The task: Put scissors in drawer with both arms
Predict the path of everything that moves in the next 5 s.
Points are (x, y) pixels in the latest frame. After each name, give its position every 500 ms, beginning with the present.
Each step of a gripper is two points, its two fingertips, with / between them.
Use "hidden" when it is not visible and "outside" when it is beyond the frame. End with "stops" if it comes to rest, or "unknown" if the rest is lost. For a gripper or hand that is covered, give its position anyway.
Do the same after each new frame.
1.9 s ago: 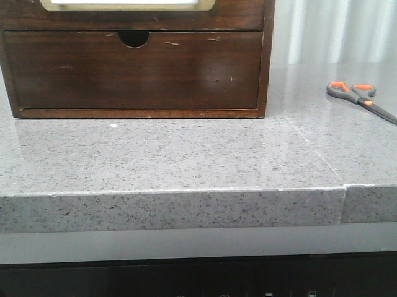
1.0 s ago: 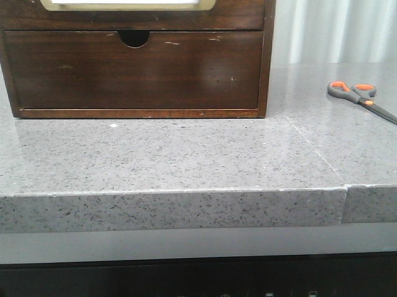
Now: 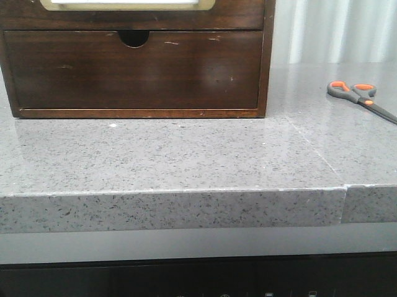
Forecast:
wooden drawer with white handle: (132, 14) (132, 14) (132, 14) (132, 14) (132, 14) (132, 14) (132, 14) (132, 14) (139, 16) (154, 20) (154, 28)
left gripper: outside outside outside outside outside (52, 25)/(50, 28) (67, 21)/(64, 24) (72, 12)/(68, 15) (44, 9)/(41, 12) outside outside

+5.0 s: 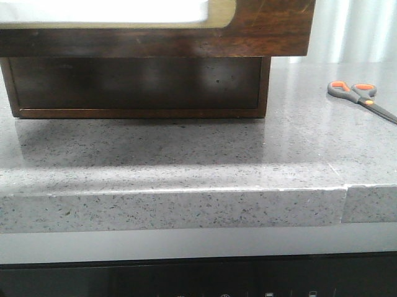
right gripper: outside outside outside outside outside outside outside (378, 85)/(395, 83) (356, 109)/(384, 107) (364, 110)/(380, 110) (368, 111)/(377, 111)

